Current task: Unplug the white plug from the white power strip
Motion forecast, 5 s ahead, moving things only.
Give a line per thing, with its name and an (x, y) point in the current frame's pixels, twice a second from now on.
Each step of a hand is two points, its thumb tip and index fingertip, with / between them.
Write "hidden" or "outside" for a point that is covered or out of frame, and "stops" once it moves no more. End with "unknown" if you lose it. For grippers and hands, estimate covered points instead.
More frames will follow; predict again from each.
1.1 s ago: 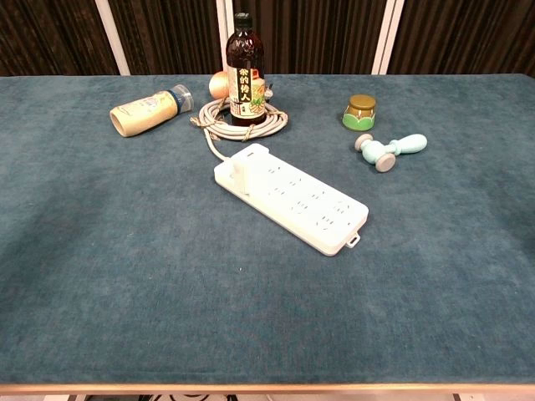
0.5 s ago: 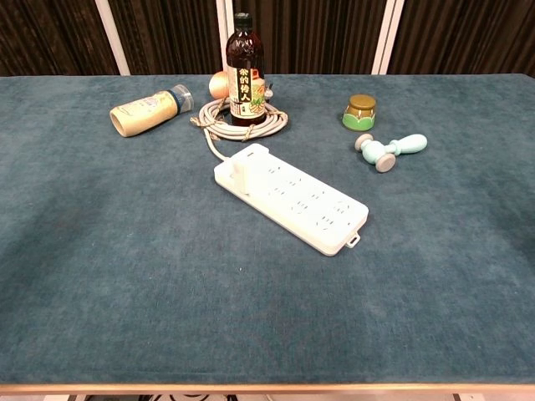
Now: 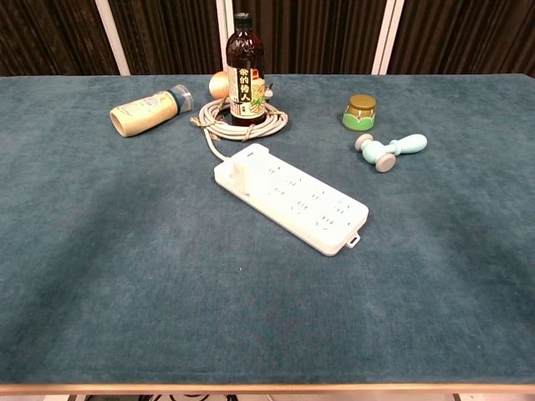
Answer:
left robot hand: outside (94, 170)/(143, 48) (196, 179)/(249, 77) (231, 195)/(282, 107) (241, 205)/(290, 131) (242, 207)/(287, 146) (246, 208)/(284, 159) (246, 200)/(275, 162) (249, 198)/(272, 170) (247, 194)/(268, 168) (244, 189)/(267, 162)
right robot hand: outside (463, 243)/(406, 177) (378, 259)/(322, 210) (355, 258)/(306, 212) (355, 262)/(307, 215) (361, 259)/(315, 213) (366, 256)/(319, 211) (367, 257)/(320, 210) (368, 259)/(321, 211) (366, 262)/(319, 212) (363, 265)/(315, 213)

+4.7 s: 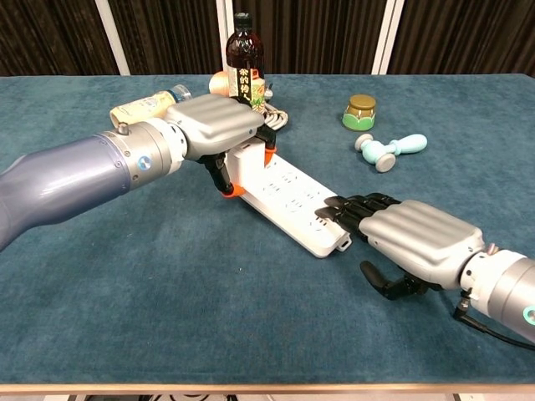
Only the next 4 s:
white plug: (246, 163) (247, 160) (251, 155) (253, 153) (257, 145) (226, 127) (173, 163) (126, 207) (120, 221)
left robot hand: (244, 191)/(266, 165) (244, 188)/(267, 160) (246, 185)/(271, 156) (246, 184)/(273, 156) (250, 176)/(278, 147) (221, 161)/(248, 129) (160, 179)/(194, 131) (92, 199)/(131, 130) (38, 191)/(68, 103)
right robot hand: (364, 264)/(315, 212) (362, 267)/(315, 214) (361, 269)/(315, 215) (361, 272)/(315, 217) (358, 279)/(311, 225) (363, 244)/(318, 190) (434, 191)/(391, 126) (503, 148)/(462, 71) outside

